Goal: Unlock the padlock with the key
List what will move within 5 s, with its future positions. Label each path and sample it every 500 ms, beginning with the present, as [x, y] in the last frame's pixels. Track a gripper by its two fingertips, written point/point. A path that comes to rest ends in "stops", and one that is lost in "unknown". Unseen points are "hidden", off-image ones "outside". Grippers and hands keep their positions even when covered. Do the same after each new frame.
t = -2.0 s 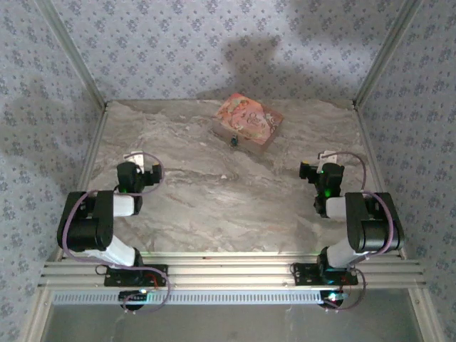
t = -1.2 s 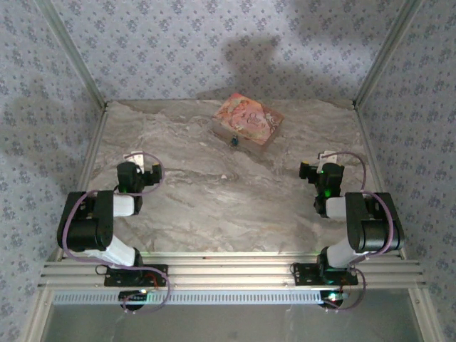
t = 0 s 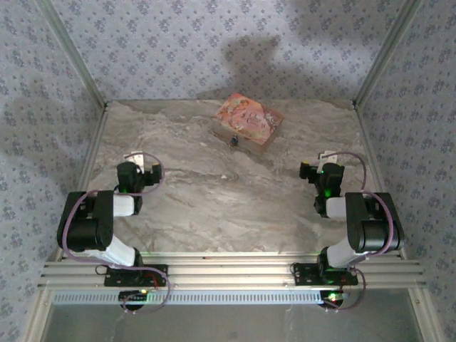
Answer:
pink illustrated box: [248, 123] [248, 123] [249, 124] [252, 127] [260, 133] [229, 141] [209, 147] stops
small blue padlock: [234, 141] [234, 141] [236, 142] [242, 146] [254, 153] [228, 162] [211, 167] stops
robot's left gripper: [131, 166]/[155, 165] [132, 139]/[154, 135] [175, 130]/[192, 126] [198, 126]/[213, 122] [227, 131]/[237, 128] [209, 140]/[218, 136] [178, 157]/[191, 152] [131, 172]/[154, 160] [112, 217]/[127, 197] [108, 226]/[118, 209] [106, 207]/[116, 191]
robot's right gripper: [307, 162]/[332, 165] [313, 122]/[338, 130] [251, 132]/[274, 137] [265, 141]/[286, 148] [271, 143]/[291, 149] [249, 149]/[267, 150] [222, 148]/[242, 149] [232, 141]/[254, 142] [228, 177]/[251, 175] [235, 176]/[258, 175] [225, 174]/[250, 172]

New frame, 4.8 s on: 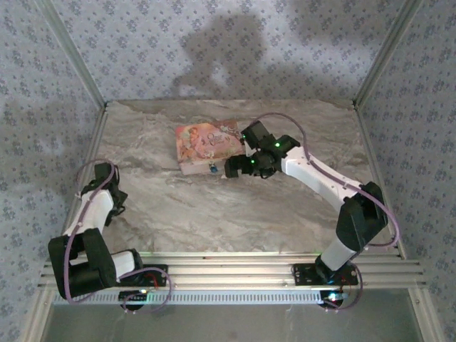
small silver key: hidden hidden hidden hidden hidden [199, 168] [218, 168] [226, 169] [228, 172] [227, 173] hidden
robot's left gripper: [105, 218]/[115, 201] [112, 212]/[120, 201] [118, 216]/[127, 203] [117, 216]/[123, 208] [133, 200]/[133, 199] [186, 171]/[186, 171] [219, 170]/[219, 170] [225, 172]/[226, 172] [226, 175]/[226, 175] [224, 177]/[224, 178] [202, 174]/[211, 180]
robot's right gripper: [230, 173]/[254, 171] [217, 173]/[242, 171] [214, 176]/[239, 173] [217, 181]/[242, 178] [225, 183]/[250, 182] [251, 179]/[274, 184] [249, 164]/[259, 168] [233, 164]/[237, 165] [227, 168]/[231, 168] [226, 170]/[226, 170] [240, 171]/[240, 171]

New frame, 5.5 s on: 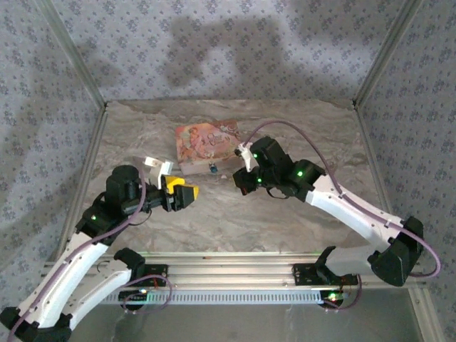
robot's left gripper: [185, 182]/[198, 188] [206, 182]/[214, 188] [218, 174]/[221, 177] [222, 168]/[223, 169] [225, 167]/[225, 168] [227, 168]/[228, 168] [228, 169]/[228, 169] [225, 176]/[225, 176] [224, 176]/[224, 176] [219, 172]/[222, 175] [223, 171]/[224, 174]
robot's right gripper: [235, 178]/[235, 178] [227, 174]/[227, 174] [229, 165]/[229, 165] [229, 165]/[229, 165] [230, 165]/[230, 165] [228, 163]/[228, 163] [227, 163]/[229, 162] [228, 164]/[233, 164] [225, 169]/[225, 169] stops

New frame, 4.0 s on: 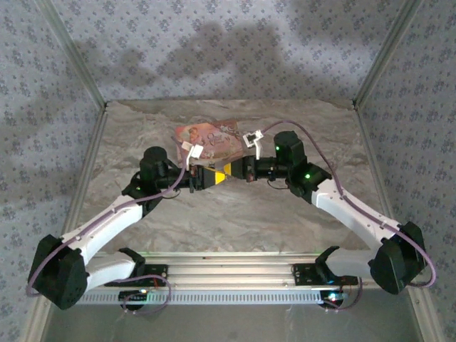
pink illustrated box: [209, 147] [209, 147] [209, 147] [209, 147] [209, 147] [209, 147] [209, 147] [209, 147] [216, 151] [225, 158] [227, 162]
small blue padlock: [212, 167] hidden hidden hidden hidden hidden [212, 168] [211, 168] [218, 172] [224, 181] hidden
small silver key: [227, 176] [228, 176] [229, 175] [230, 175] [228, 174] [219, 173] [192, 172] [167, 171] hidden hidden hidden
robot's left gripper: [224, 176]/[224, 176] [219, 172]/[222, 175] [223, 171]/[224, 174] [227, 174]/[228, 176] [227, 174]/[227, 174] [218, 175]/[218, 175] [186, 170]/[186, 170] [164, 172]/[164, 171] [178, 159]/[179, 159] [191, 169]/[192, 169] [187, 175]/[187, 175]
robot's right gripper: [225, 169]/[225, 169] [224, 169]/[224, 169] [227, 170]/[227, 170] [228, 166]/[228, 166] [229, 166]/[229, 166] [227, 166]/[233, 164] [240, 155]/[254, 157] [232, 140]/[247, 142] [234, 146]/[243, 147] [246, 163]/[261, 164] [251, 178]/[267, 177]

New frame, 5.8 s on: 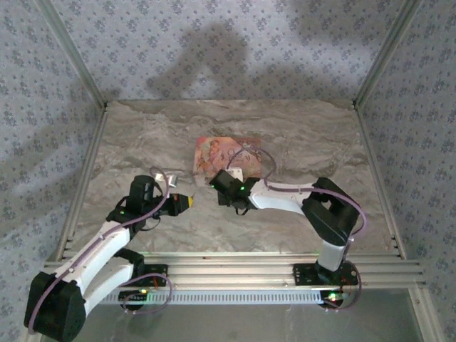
pink illustrated box: [227, 162] [227, 162] [228, 159] [228, 159] [228, 158] [227, 159] [224, 161] [218, 164] [233, 164] [232, 163] [230, 162]
small silver key: [194, 197] [192, 200] [192, 201] [193, 200] [193, 198] [194, 198] [197, 200] [200, 200] [207, 200] [214, 192] [217, 185]
robot's left gripper: [191, 200]/[191, 200] [189, 204]/[190, 204] [190, 205]/[190, 205] [190, 202]/[191, 202] [192, 202]/[192, 202] [192, 200]/[192, 200] [194, 202]/[194, 203] [198, 202]/[198, 202] [204, 202]/[204, 202] [210, 196]/[210, 196] [215, 188]/[216, 189]
robot's right gripper: [224, 195]/[237, 195] [224, 188]/[239, 189] [226, 182]/[240, 183] [222, 181]/[235, 181] [225, 183]/[233, 183] [225, 182]/[231, 182] [222, 185]/[226, 185] [216, 186]/[220, 186] [232, 182]/[236, 182] [228, 181]/[231, 182] [228, 175]/[231, 176]

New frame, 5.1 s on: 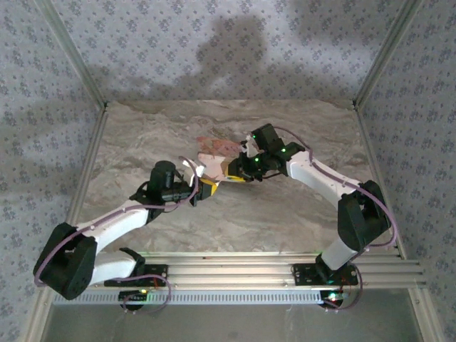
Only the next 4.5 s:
small silver key: [218, 184] [221, 182] [225, 179] stops
robot's left gripper: [216, 186]/[216, 186] [219, 185]/[219, 186] [223, 183]/[223, 183] [223, 183]/[223, 183] [223, 182]/[223, 182] stops

